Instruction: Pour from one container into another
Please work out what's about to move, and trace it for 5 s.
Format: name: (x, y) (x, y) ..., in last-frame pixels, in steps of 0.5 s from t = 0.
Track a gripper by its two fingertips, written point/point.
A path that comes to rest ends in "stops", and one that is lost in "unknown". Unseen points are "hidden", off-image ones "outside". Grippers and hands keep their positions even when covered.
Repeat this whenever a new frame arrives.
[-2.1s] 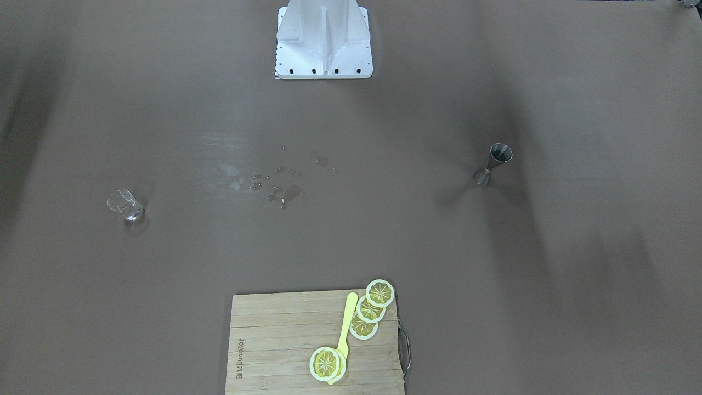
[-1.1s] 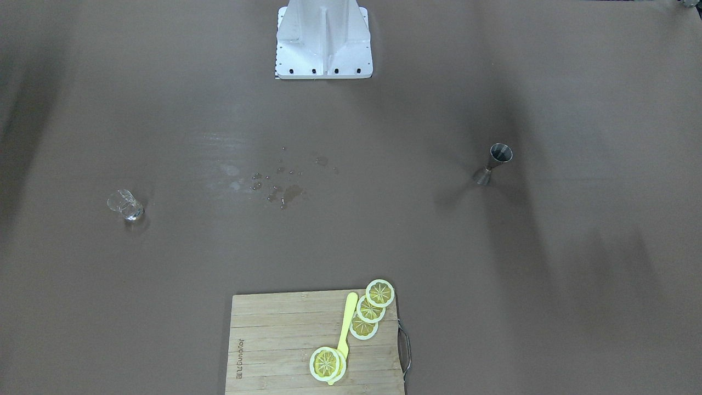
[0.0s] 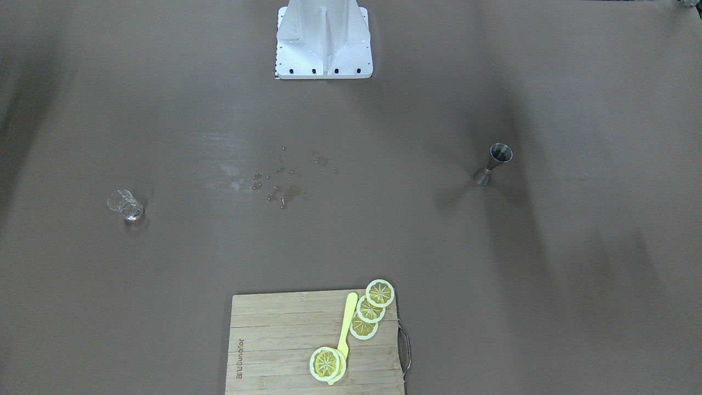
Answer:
robot's right gripper: outside outside outside outside outside outside (31, 170)/outside (62, 166)/(32, 201) (77, 171)/(52, 208) stops

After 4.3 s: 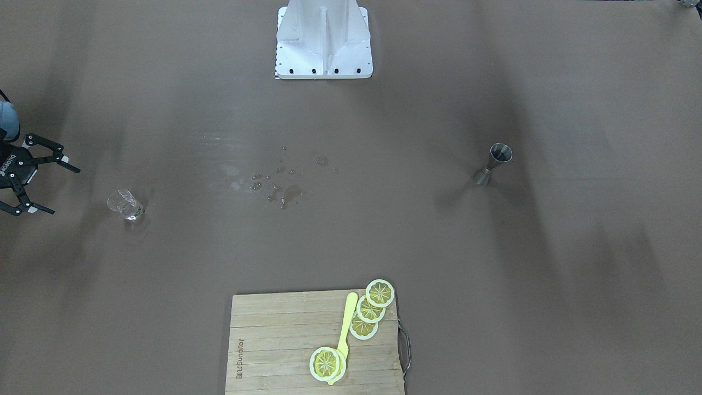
robot's left gripper: outside outside outside/(680, 153) (630, 134)/(595, 141) (558, 128)/(527, 134) (522, 117)/(489, 119) (524, 109)/(489, 108) (542, 119)/(505, 119) (527, 131)/(492, 129) (515, 127)/(480, 124) (511, 127)/(478, 124)
robot's right gripper: (78, 174)/(54, 211) (76, 174)/(53, 212) (76, 170)/(53, 208) (75, 177)/(50, 214) (97, 183)/(72, 218) (117, 177)/(96, 211) (122, 174)/(105, 208) (123, 176)/(108, 210) (118, 183)/(104, 218) (121, 188)/(108, 223) (122, 189)/(109, 224)

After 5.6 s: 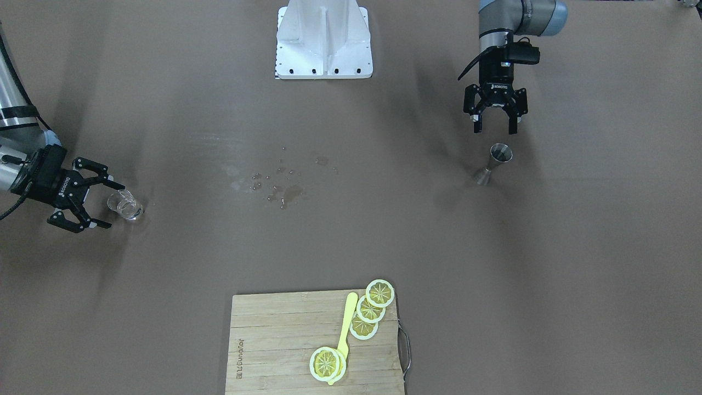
robot's left gripper: (512, 135)/(479, 133) (505, 140)/(473, 139) (506, 149)/(474, 149) (514, 158)/(482, 160) (509, 165)/(478, 167) (506, 170)/(486, 173) (501, 172)/(486, 174) (497, 176)/(483, 178) (496, 178)/(488, 179) (501, 175)/(492, 176) (495, 180)/(485, 180)
robot's right gripper: (123, 191)/(110, 225) (125, 190)/(113, 225) (128, 191)/(116, 226) (132, 191)/(120, 225) (136, 192)/(125, 225) (139, 196)/(129, 225) (139, 196)/(129, 225) (139, 196)/(129, 225) (140, 197)/(130, 224) (140, 202)/(134, 221) (141, 201)/(134, 220)

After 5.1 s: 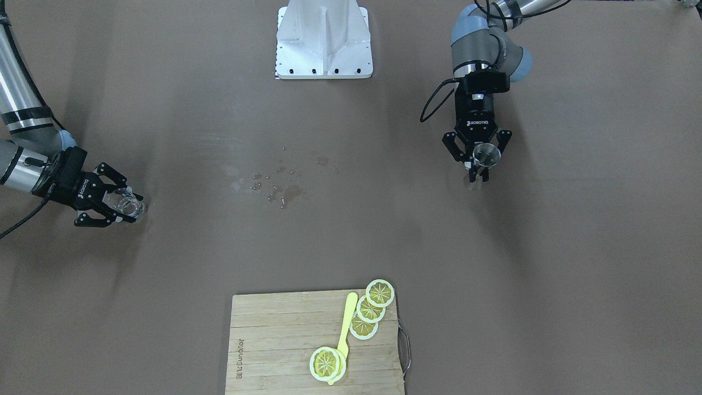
small clear glass measuring cup: (127, 204) (135, 203) (143, 201) (169, 192) (194, 182) (215, 171) (223, 155) (232, 140) (237, 139) (240, 141) (253, 149)
steel double jigger: (482, 166) (426, 156) (375, 147) (367, 149) (359, 151) (353, 152) (348, 150) (344, 148) (337, 150) (330, 152) (329, 153)
robot's left gripper: (487, 181)/(477, 182) (419, 176)/(409, 173) (375, 166)/(366, 162) (369, 177)/(360, 173) (361, 173)/(353, 168) (349, 167)/(341, 162) (343, 164)/(335, 159) (343, 166)/(335, 160) (341, 166)/(333, 160) (330, 170)/(322, 165) (327, 170)/(320, 165)
robot's right gripper: (141, 201)/(135, 220) (146, 202)/(139, 221) (159, 201)/(152, 221) (180, 199)/(171, 219) (212, 187)/(201, 206) (231, 177)/(221, 195) (243, 158)/(237, 179) (244, 144)/(239, 165) (251, 141)/(245, 162) (250, 144)/(244, 166) (248, 152)/(242, 174)

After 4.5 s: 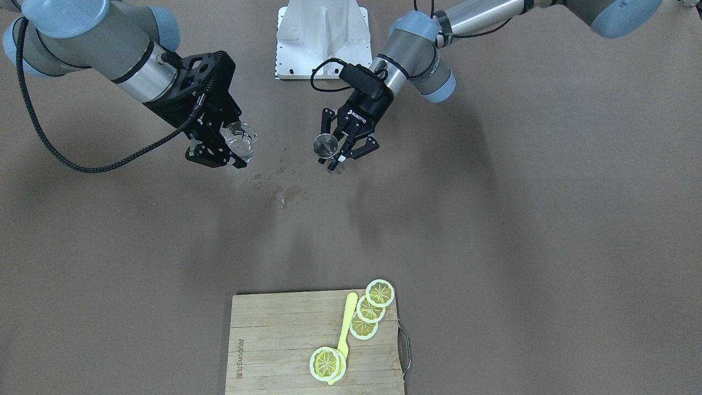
small clear glass measuring cup: (240, 142) (254, 150) (269, 158) (278, 157) (283, 147) (288, 137) (291, 131) (292, 131) stops
robot's right gripper: (249, 145)/(244, 167) (249, 153)/(243, 174) (268, 165)/(261, 187) (288, 159)/(283, 181) (291, 145)/(287, 167) (286, 137)/(282, 159) (286, 133)/(283, 154) stops

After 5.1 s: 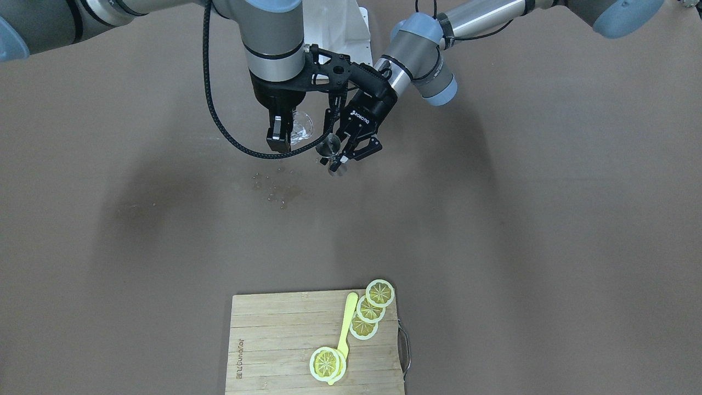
small clear glass measuring cup: (296, 127) (298, 131) (299, 134) (299, 136) (299, 137) (301, 137) (304, 137) (308, 136) stops
robot's right gripper: (288, 130)/(285, 152) (289, 131)/(286, 153) (289, 134)/(287, 156) (293, 136)/(292, 158) (289, 135)/(288, 157) (283, 135)/(283, 158) (288, 133)/(288, 156) (297, 134)/(298, 157) stops

